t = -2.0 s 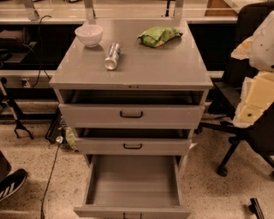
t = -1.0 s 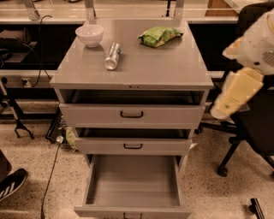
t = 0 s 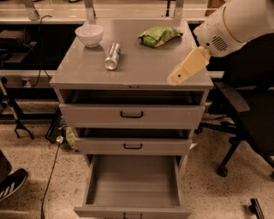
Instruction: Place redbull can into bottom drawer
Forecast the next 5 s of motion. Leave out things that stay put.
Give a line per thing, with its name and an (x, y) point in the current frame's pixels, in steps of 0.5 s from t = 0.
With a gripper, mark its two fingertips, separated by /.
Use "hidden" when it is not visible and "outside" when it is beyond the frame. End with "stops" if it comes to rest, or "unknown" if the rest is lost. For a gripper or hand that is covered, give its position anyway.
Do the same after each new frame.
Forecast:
robot gripper with yellow fingers: (170, 82)/(194, 32) (152, 78)/(177, 33) (134, 73)/(160, 34) (116, 69)/(143, 36) (108, 68)/(134, 38) (102, 67)/(128, 40) (94, 64)/(122, 43) (89, 63)/(113, 46) (89, 64)/(112, 47) (93, 64)/(113, 50) (102, 60)/(116, 54)

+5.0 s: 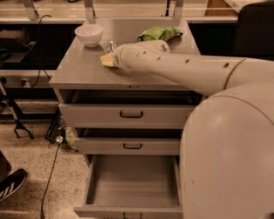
silver Red Bull can: (113, 53) (114, 49) (117, 43) (125, 45) (136, 50) (144, 55) (143, 61) (145, 78) (144, 92) (136, 100) (133, 118)
robot gripper with yellow fingers: (102, 60)/(116, 54) (107, 55)/(119, 48) (111, 49)/(124, 43) (122, 52)/(134, 45) (135, 58)/(146, 49) (144, 65)/(155, 54) (143, 70)/(154, 59) (146, 86)/(156, 74) (148, 99)/(156, 86) (140, 107)/(148, 93) (137, 124)/(144, 111)

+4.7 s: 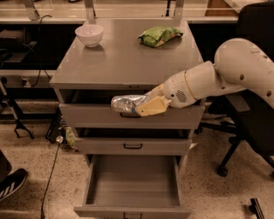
silver Red Bull can: (133, 104) (133, 125) (132, 133) (132, 137) (134, 148) (135, 153) (135, 162) (135, 169) (138, 171) (139, 174) (140, 175)
robot gripper with yellow fingers: (137, 111)/(144, 97) (138, 131)/(143, 118) (137, 138)/(142, 125) (136, 142)/(141, 130) (139, 152)/(143, 140) (139, 158)/(143, 146) (140, 166)/(143, 155) (140, 173)/(143, 162) (143, 175)/(145, 164) (143, 177)/(146, 167) (144, 180)/(148, 170)

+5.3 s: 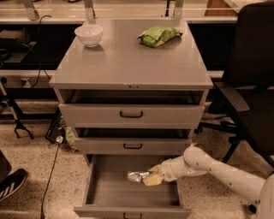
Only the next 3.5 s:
silver Red Bull can: (140, 177) (139, 180) (138, 184) (138, 186) (137, 187) (135, 190) (134, 192) (140, 201)
robot gripper with yellow fingers: (144, 182)/(148, 172) (143, 186)/(147, 176) (143, 189)/(146, 179) (142, 191)/(145, 181) (140, 192)/(144, 183) (138, 194)/(143, 185) (136, 196)/(141, 187) (136, 202)/(143, 185)

